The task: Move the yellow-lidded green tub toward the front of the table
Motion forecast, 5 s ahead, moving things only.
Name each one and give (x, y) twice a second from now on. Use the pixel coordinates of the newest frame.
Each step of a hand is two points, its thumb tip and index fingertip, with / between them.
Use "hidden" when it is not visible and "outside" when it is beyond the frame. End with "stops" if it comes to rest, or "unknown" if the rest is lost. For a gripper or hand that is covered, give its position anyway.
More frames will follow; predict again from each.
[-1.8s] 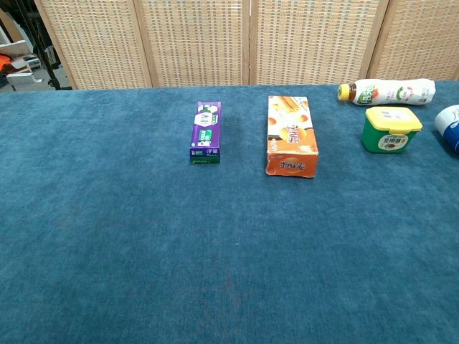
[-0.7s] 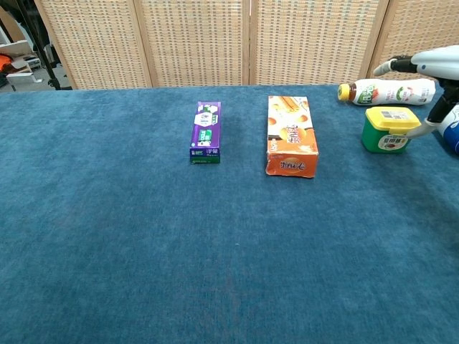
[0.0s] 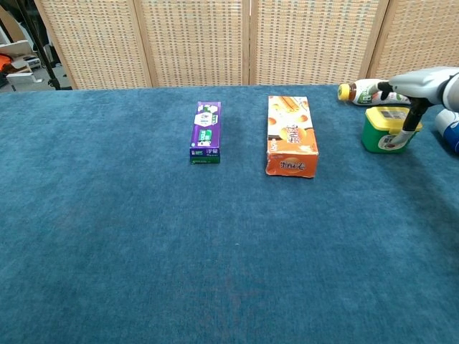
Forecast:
green tub with yellow lid: (390, 130) (384, 120) (446, 153) (458, 189) (458, 206) (458, 213) (458, 209) (443, 191) (435, 176) (444, 179) (448, 183)
white and black robot hand: (388, 145)/(369, 93) (375, 133)/(367, 99) (445, 164)/(444, 121) outside outside (458, 219)/(426, 158) (458, 230)/(419, 179) (445, 213)/(420, 168) (439, 188)/(422, 148) (451, 185)/(435, 139) (458, 188)/(437, 128)

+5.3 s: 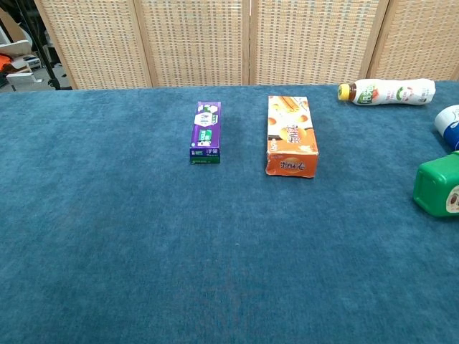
green tub with yellow lid: (448, 183) (451, 191) (450, 189) (450, 189) (448, 186) (433, 182) (426, 174) (433, 186) (435, 190) (449, 199) (449, 199)
white and black robot hand: outside (458, 183)/(427, 124) (458, 195)/(402, 139) (458, 200)/(409, 163) (450, 201)/(418, 169) (432, 194)/(407, 159) (431, 175)/(415, 141) (442, 186)/(427, 152) (458, 192)/(426, 145) (458, 179)/(445, 124) outside

